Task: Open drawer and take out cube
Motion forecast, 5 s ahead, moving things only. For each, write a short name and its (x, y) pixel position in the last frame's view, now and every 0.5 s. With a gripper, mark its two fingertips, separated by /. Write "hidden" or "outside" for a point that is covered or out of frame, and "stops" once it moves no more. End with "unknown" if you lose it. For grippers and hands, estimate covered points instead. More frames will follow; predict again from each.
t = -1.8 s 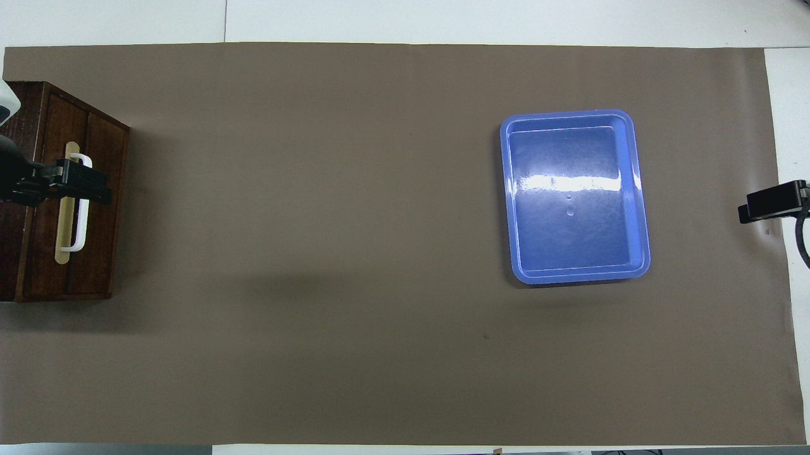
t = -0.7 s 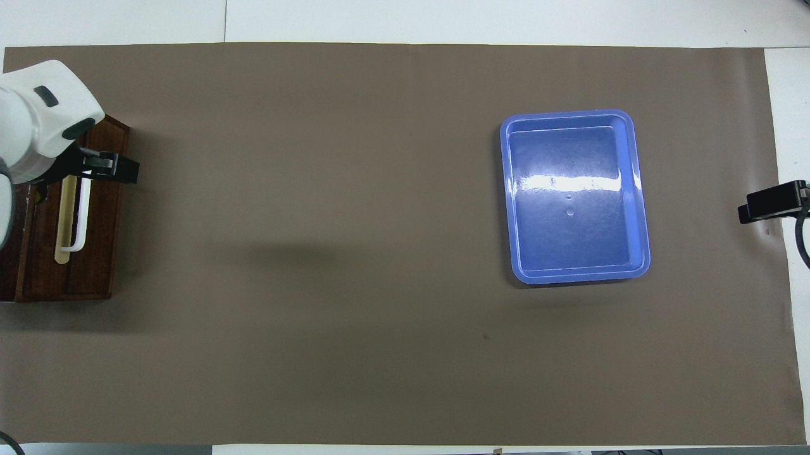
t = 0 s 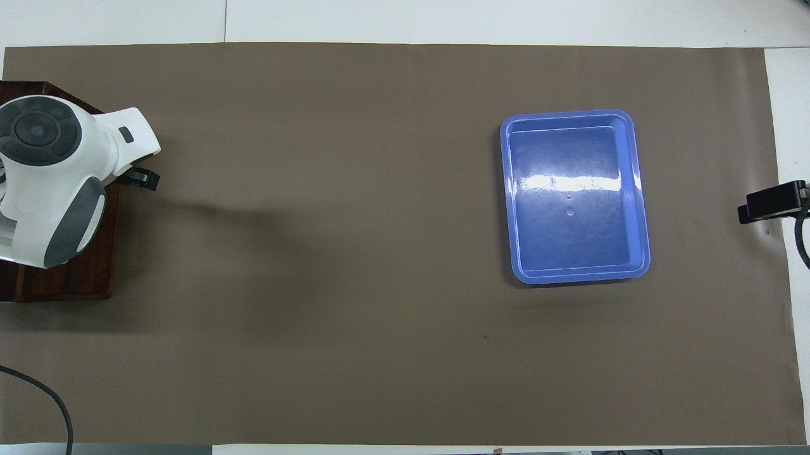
wooden drawer with white handle: (58, 197) (58, 197) (62, 197) (87, 194) (95, 193) stops
robot's left gripper: (139, 179)/(81, 162) (133, 189)/(77, 172) (151, 188)/(95, 179) (218, 178)/(165, 176) (227, 175)/(175, 176) (199, 142)/(142, 153) (93, 130)/(40, 158) (120, 148)/(79, 184) (114, 168)/(96, 184) (92, 176)/(91, 176) (115, 174)/(85, 198)
robot's right gripper: outside/(744, 215) outside/(744, 215) outside/(744, 215) outside/(744, 215) outside/(745, 221) (797, 202)/(740, 235) (754, 199)/(710, 246) (683, 197)/(659, 257) (621, 211)/(617, 278) (553, 234)/(563, 302) (486, 240)/(497, 305)

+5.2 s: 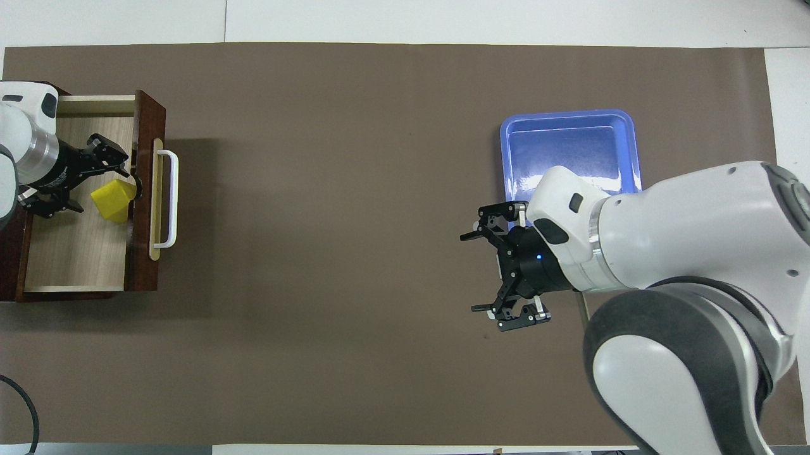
yellow cube: (114, 200) (115, 201) (113, 202) (73, 192) (122, 183) (192, 184) (283, 226) (290, 249) stops
robot's left gripper: (121, 173)/(80, 204) (129, 180)/(92, 207) (124, 187)/(98, 206) (79, 174)/(49, 198) (105, 158)/(89, 192) (188, 162)/(188, 198) (275, 214)/(274, 250) (280, 228)/(279, 264) stops
robot's right gripper: (464, 239)/(475, 303) (408, 246)/(419, 306) (407, 247)/(419, 307) (410, 245)/(421, 305) (416, 242)/(426, 302) (416, 243)/(426, 302) (398, 246)/(406, 303) (365, 254)/(372, 312) (343, 246)/(344, 305) (328, 250)/(328, 309) (321, 245)/(320, 304)

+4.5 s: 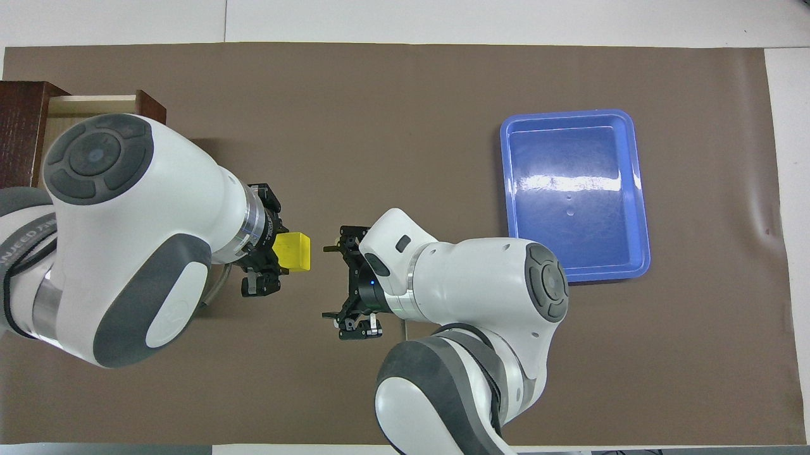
yellow cube: (291, 252) (292, 252) (293, 253) (294, 254) (294, 254) (294, 253) (288, 251) (284, 250) (280, 250) (308, 239) (393, 204)
robot's left gripper: (281, 233)/(281, 267) (281, 233)/(281, 268) (282, 234)/(282, 269) (283, 235)/(282, 270) (282, 235)/(282, 269) (281, 234)/(281, 269) (278, 232)/(279, 268) (268, 216)/(269, 276) (187, 183)/(186, 242) (183, 161)/(181, 211) (137, 158)/(134, 208)
robot's right gripper: (329, 250)/(328, 309) (321, 245)/(321, 304) (313, 238)/(313, 296) (303, 226)/(304, 284) (300, 231)/(302, 279) (298, 235)/(300, 270) (296, 234)/(297, 269) (290, 232)/(292, 267) (290, 232)/(292, 267) (307, 229)/(310, 263) (397, 188)/(401, 220)

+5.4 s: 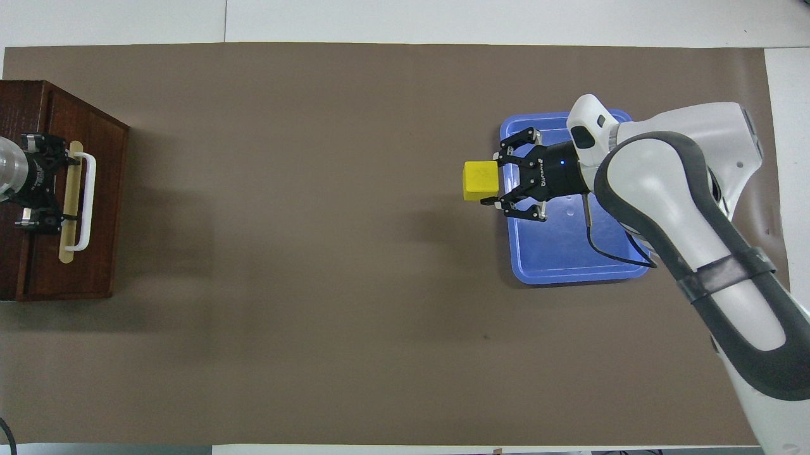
yellow cube: (481, 181) (537, 184) (558, 187) stops
robot's left gripper: (75, 163)/(73, 214) (62, 167)/(56, 218) (94, 186)/(50, 233) (117, 214)/(52, 235) (120, 214)/(53, 227) (118, 210)/(51, 221) (119, 212)/(52, 221) (113, 212)/(46, 219) (103, 210)/(35, 216) (103, 210)/(34, 216) (104, 203)/(35, 210)
robot's right gripper: (477, 169)/(478, 199) (540, 173)/(540, 202) (558, 174)/(557, 201) (558, 176)/(558, 202) (557, 176)/(558, 203) (559, 169)/(561, 212) (568, 148)/(566, 195) (610, 138)/(604, 191) (686, 132)/(662, 187) (766, 179)/(715, 215) outside/(761, 233)

